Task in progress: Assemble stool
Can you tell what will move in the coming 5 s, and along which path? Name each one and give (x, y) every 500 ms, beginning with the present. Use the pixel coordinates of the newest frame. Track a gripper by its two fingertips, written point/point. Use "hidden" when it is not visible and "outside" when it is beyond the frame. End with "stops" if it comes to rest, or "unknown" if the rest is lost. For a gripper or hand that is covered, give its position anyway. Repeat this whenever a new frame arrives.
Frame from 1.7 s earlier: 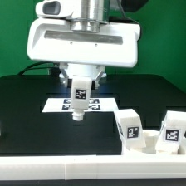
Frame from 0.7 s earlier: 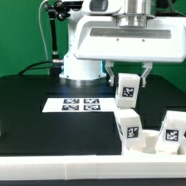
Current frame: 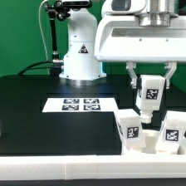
white stool leg: (150, 96) (153, 103) (154, 108) (154, 109) (153, 110) (152, 112) (150, 116) (149, 117) stops
gripper: (141, 88)/(160, 88) (146, 95)/(165, 95) (145, 101)/(163, 101) (146, 101)/(164, 102) (145, 103)/(163, 104) (143, 106)/(160, 107) (143, 109)/(161, 109) (139, 108)/(165, 109) (137, 97)/(172, 97) (134, 93)/(170, 94) (127, 92)/(162, 93)

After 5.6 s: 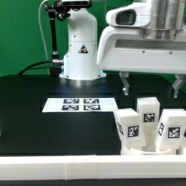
white stool leg: (149, 117) (149, 117) (150, 117) (152, 117) (155, 117) (158, 117) (163, 117) (163, 117) (162, 117) stops
white stool leg: (130, 130) (130, 130) (130, 130) (129, 126) (128, 123) (128, 120) (132, 116) (137, 114) stops
white stool leg: (171, 131) (171, 131) (171, 131) (166, 131) (162, 131) (156, 131) (150, 129) (142, 127) (139, 128) stops
round white stool seat: (149, 146) (149, 146) (149, 146) (148, 145) (148, 144) (148, 144) (147, 143) stops
gripper: (134, 96)/(169, 97) (136, 100)/(172, 102) (141, 102)/(159, 103) (141, 102)/(160, 103) (144, 101)/(161, 104) (153, 99)/(166, 104) (163, 99)/(169, 104) (168, 100)/(167, 104) (167, 100)/(165, 105) (169, 90)/(171, 98) (161, 91)/(178, 99)

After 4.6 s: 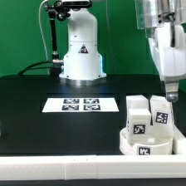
white stool leg: (139, 128) (139, 128) (139, 128) (139, 128) (139, 128) (139, 128) (139, 128) (137, 128) (136, 128) (133, 126) (133, 126)
gripper: (167, 90)/(172, 99) (159, 92)/(179, 98) (153, 92)/(184, 95) (149, 94)/outside (158, 94)/outside (158, 97)/(183, 93) (160, 108)/(173, 100) (162, 107)/(168, 102) (160, 106)/(169, 103) (156, 106)/(172, 105) (155, 105)/(174, 107)

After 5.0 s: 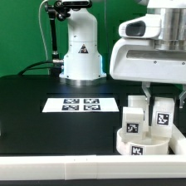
white stool leg: (163, 119) (163, 119) (167, 120) (169, 121) stops
white stool leg: (138, 115) (137, 115) (141, 114) (144, 113) (142, 114) stops
gripper: (155, 105)/(174, 107) (157, 104)/(175, 108) (159, 104)/(173, 109) (166, 105)/(173, 110) (172, 106)/(169, 112) (179, 96)/(181, 106) (172, 97)/outside (165, 98)/outside (162, 99)/outside (162, 101)/outside (166, 106)/outside

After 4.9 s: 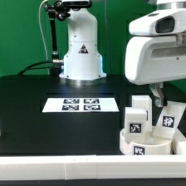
white stool leg: (169, 121) (169, 121) (169, 121) (168, 122) (167, 122) (166, 123) (166, 124) (166, 124) (165, 124) (164, 124) (162, 124)
white stool leg: (142, 115) (142, 115) (142, 115) (142, 115) (142, 115) (142, 115) (142, 115) (141, 116) (139, 116) (138, 117) (137, 117)
white stool leg: (135, 126) (135, 126) (135, 126) (134, 127) (132, 127) (132, 126) (136, 127) (141, 129) (143, 130) stops
gripper: (165, 105)/outside (162, 109)/(184, 103) (158, 112)/(170, 105) (160, 111)/(167, 107) (158, 111)/(168, 108) (154, 111)/(170, 109) (156, 110)/(176, 111) (163, 109)/(181, 112) (164, 109)/(178, 112) (167, 109)/(174, 113) (170, 109)/(171, 114)

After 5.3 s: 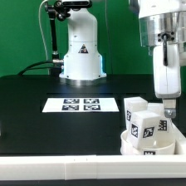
white stool leg: (145, 130) (145, 130) (145, 130) (145, 130) (145, 130) (145, 130) (145, 130) (145, 130) (144, 131) (142, 131) (141, 131)
gripper: (171, 109)/(171, 115) (173, 96)/(182, 104) (166, 96)/outside (160, 96)/outside (157, 98)/outside (160, 98)/outside (160, 100)/(183, 95) (166, 107)/(173, 99) (167, 112)/(167, 103) (164, 115)/(165, 109) (162, 115)/(165, 110)

